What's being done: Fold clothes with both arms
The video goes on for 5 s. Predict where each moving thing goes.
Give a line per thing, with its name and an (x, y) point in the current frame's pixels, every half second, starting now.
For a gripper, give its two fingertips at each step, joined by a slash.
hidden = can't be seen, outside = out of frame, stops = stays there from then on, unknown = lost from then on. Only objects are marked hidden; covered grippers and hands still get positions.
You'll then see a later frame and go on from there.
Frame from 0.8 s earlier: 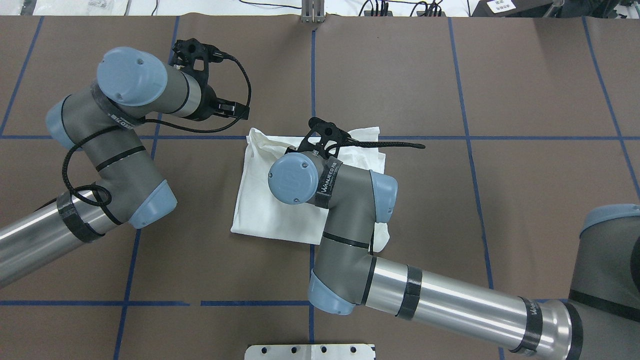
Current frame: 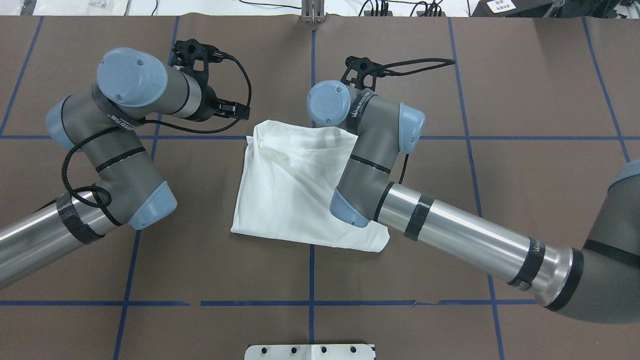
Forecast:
robot's left gripper: (209, 109)/(245, 115) (226, 132)/(261, 136) (240, 154)/(274, 158) (243, 144)/(277, 146) (221, 94)/(255, 92) (211, 79)/(246, 82) (198, 84)/(233, 89) stops
robot's right gripper: (351, 106)/(382, 116) (355, 88)/(388, 98) (352, 88)/(385, 99) (353, 89)/(386, 100) (355, 91)/(388, 101) (343, 104)/(375, 115) (331, 125)/(362, 136) (336, 142)/(361, 152) (336, 152)/(360, 161) (346, 150)/(357, 155) (369, 139)/(369, 140)

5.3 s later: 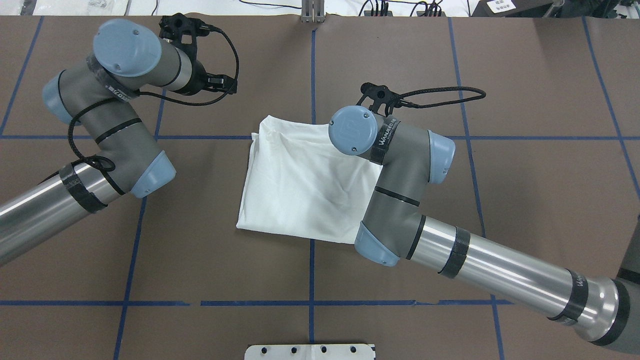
robot's left gripper: (196, 86)/(231, 90) (194, 87)/(229, 92) (173, 96)/(210, 106) (73, 85)/(112, 106) outside outside outside outside stops
robot's right gripper: (372, 139)/(372, 139) (377, 133)/(382, 135) (382, 112)/(415, 117) (473, 110)/(517, 107) (608, 133)/outside outside outside stops

